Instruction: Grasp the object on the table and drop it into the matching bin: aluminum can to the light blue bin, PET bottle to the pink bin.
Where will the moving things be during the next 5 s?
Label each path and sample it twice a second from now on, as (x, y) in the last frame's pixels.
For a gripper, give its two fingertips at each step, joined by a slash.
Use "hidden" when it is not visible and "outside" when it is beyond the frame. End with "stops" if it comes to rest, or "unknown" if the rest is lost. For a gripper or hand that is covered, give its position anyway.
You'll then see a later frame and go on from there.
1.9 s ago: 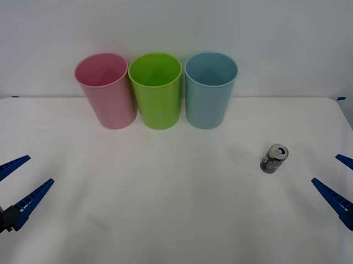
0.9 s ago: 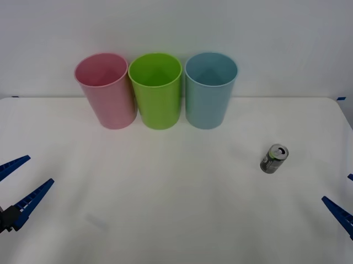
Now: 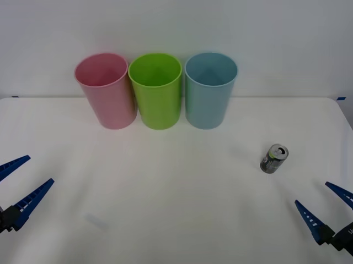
black aluminum soda can: (274, 158) (274, 158) (274, 158) (274, 158) (274, 158) (274, 158) (272, 159) (268, 159) (267, 156) (264, 144) (264, 122)
robot's right gripper: (297, 201)/(325, 184) (278, 186)/(307, 174) (265, 176)/(292, 166) (257, 167)/(284, 157) (252, 159)/(279, 151) (249, 158)/(276, 150) (257, 156)/(269, 152) (260, 154)/(262, 153) (258, 150)/(260, 149) (253, 136)/(255, 135) (251, 113)/(253, 112)

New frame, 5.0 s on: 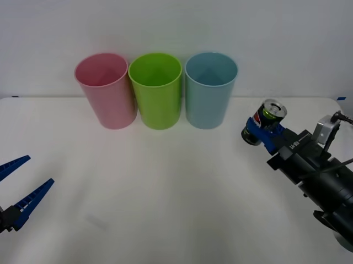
black aluminum soda can: (264, 122) (258, 90) (245, 64) (229, 46) (217, 38) (216, 39) hidden hidden hidden hidden hidden
robot's right gripper: (251, 113)/(253, 112) (250, 82)/(252, 81) (233, 58)/(235, 58) (220, 41)/(221, 41) (210, 33)/(211, 33) (206, 35)/(211, 34) (193, 38)/(221, 34) (199, 47)/(229, 40) (217, 68)/(247, 57) (242, 99)/(272, 85) (260, 135)/(289, 116)

